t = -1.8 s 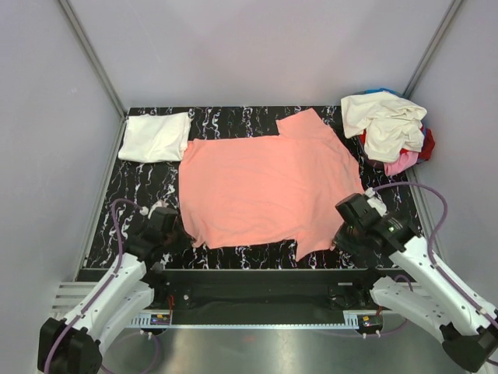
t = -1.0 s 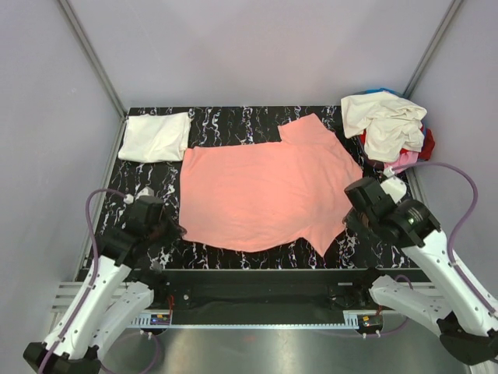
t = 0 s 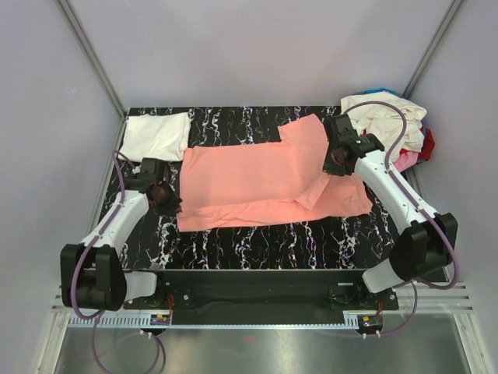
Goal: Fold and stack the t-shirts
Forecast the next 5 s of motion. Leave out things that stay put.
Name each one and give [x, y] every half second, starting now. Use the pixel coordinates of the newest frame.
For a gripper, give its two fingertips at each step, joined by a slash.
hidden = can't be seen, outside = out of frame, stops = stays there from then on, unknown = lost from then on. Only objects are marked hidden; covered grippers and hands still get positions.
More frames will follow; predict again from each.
robot's left gripper: [179, 210]/[179, 210] [180, 205]/[180, 205] [178, 197]/[180, 196] [165, 198]/[180, 190] [171, 207]/[185, 202] [175, 208]/[188, 204] [176, 209]/[189, 204] [176, 208]/[189, 204] [176, 208]/[190, 204] [177, 209]/[190, 205] [178, 215]/[191, 209]
robot's right gripper: [332, 172]/[332, 172] [331, 166]/[331, 166] [316, 152]/[337, 156] [321, 170]/[343, 176] [309, 188]/[318, 192] [311, 191]/[318, 195] [314, 192]/[316, 193] [315, 187]/[315, 187] [306, 170]/[306, 170] [297, 150]/[317, 157] [354, 197]/[370, 213]

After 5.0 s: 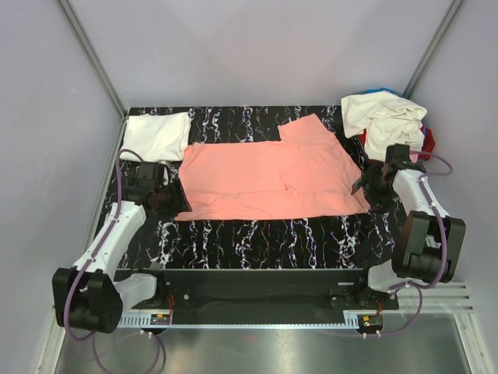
salmon pink t-shirt: [273, 175] [273, 175] [273, 175] [273, 175] [273, 178] [274, 186] [275, 194] stops
robot's left gripper: [177, 214]/[190, 209] [180, 231]/[194, 222] [174, 232]/[190, 220] [175, 222]/[188, 212] [181, 214]/[181, 214] [176, 214]/[176, 214] [170, 232]/[181, 221] [167, 171]/[178, 163] [182, 160]/[192, 156] [182, 159]/[194, 155] [189, 161]/[193, 160]
robot's right gripper: [352, 193]/[369, 209] [355, 202]/[365, 215] [356, 208]/[356, 209] [356, 208]/[356, 209] [356, 208]/[356, 209] [366, 209]/[367, 210] [367, 208]/[379, 230] [364, 197]/[378, 220] [359, 193]/[372, 214] stops

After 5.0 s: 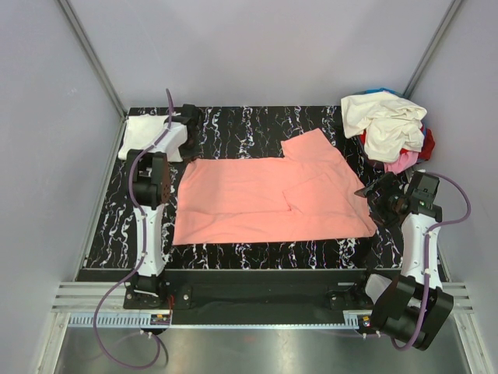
salmon pink t-shirt: [275, 195] [275, 195] [275, 195] [276, 196] [276, 196] [276, 196] [275, 196] [275, 197] [274, 202] [273, 206] [273, 209]
robot's left gripper: [190, 161]/[192, 161] [188, 162]/[188, 162] [182, 165]/[182, 165] [189, 173]/[189, 173] [191, 174]/[191, 174] [192, 174]/[192, 174] [191, 171]/[191, 171] [187, 166]/[187, 166] [173, 171]/[173, 171] [173, 182]/[173, 182] [157, 209]/[175, 206]
robot's right gripper: [357, 193]/[370, 213] [356, 192]/[369, 212] [334, 147]/[350, 163] [314, 117]/[331, 127] [308, 134]/[326, 139] [318, 136]/[318, 136] [324, 132]/[324, 132] [338, 137]/[338, 137] [342, 156]/[342, 156] [347, 165]/[347, 165] [343, 196]/[365, 205]

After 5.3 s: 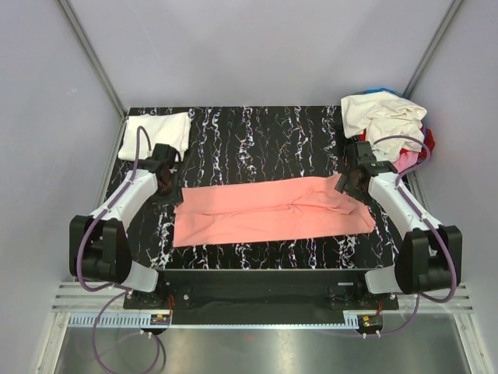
salmon pink t-shirt: [273, 210] [273, 210] [259, 204] [249, 199] [250, 199] [253, 199] [253, 198] [253, 196] [254, 188] [254, 182] [254, 182]
robot's left gripper: [159, 208]/[176, 205] [189, 209]/[199, 208] [195, 225]/[205, 225] [230, 261]/[241, 260] [268, 284]/[277, 285] [262, 246]/[274, 246] [202, 239]/[217, 237] [201, 242]/[216, 241] [210, 244]/[224, 242] [198, 227]/[214, 227] [184, 221]/[200, 223]
robot's right gripper: [344, 193]/[365, 203] [315, 213]/[332, 224] [294, 169]/[308, 177] [261, 146]/[275, 154] [274, 134]/[292, 143] [281, 121]/[300, 129] [258, 170]/[278, 173] [261, 170]/[281, 170] [259, 156]/[280, 152] [270, 161]/[292, 162] [269, 241]/[282, 242]

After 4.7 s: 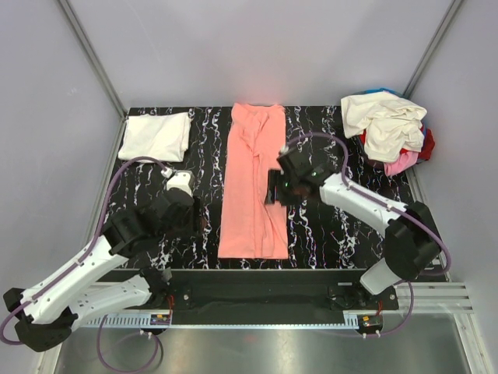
robot's left gripper: [189, 220]/[205, 222] [183, 219]/[199, 221] [184, 219]/[199, 221] [183, 219]/[199, 220] [183, 219]/[199, 220] [202, 243]/[214, 242] [212, 252]/[224, 250] [209, 257]/[223, 254] [211, 255]/[225, 252] [215, 254]/[222, 252] [220, 251]/[220, 251]
robot's right gripper: [266, 203]/[282, 204] [266, 239]/[279, 240] [262, 234]/[275, 235] [261, 237]/[273, 238] [235, 244]/[248, 242] [276, 233]/[292, 234] [289, 254]/[300, 258] [282, 251]/[290, 254] [283, 252]/[287, 253] stops

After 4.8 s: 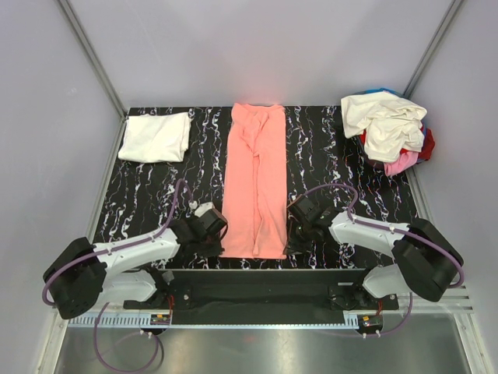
salmon pink t-shirt: [254, 182] [256, 183] [257, 184] [257, 176] [257, 168] stops
robot's left gripper: [220, 251]/[220, 251] [232, 263]/[232, 263] [234, 247]/[234, 247] [224, 209]/[224, 209] [224, 181]/[224, 181] [223, 162]/[231, 159] [210, 190]/[220, 187] [220, 220]/[230, 216] [223, 215]/[235, 210] [228, 218]/[237, 214] [223, 214]/[236, 209]
robot's right gripper: [285, 252]/[285, 252] [291, 255]/[291, 255] [293, 243]/[293, 243] [288, 191]/[288, 191] [286, 168]/[286, 168] [278, 149]/[296, 154] [291, 182]/[307, 188] [288, 206]/[299, 212] [287, 203]/[297, 210] stops

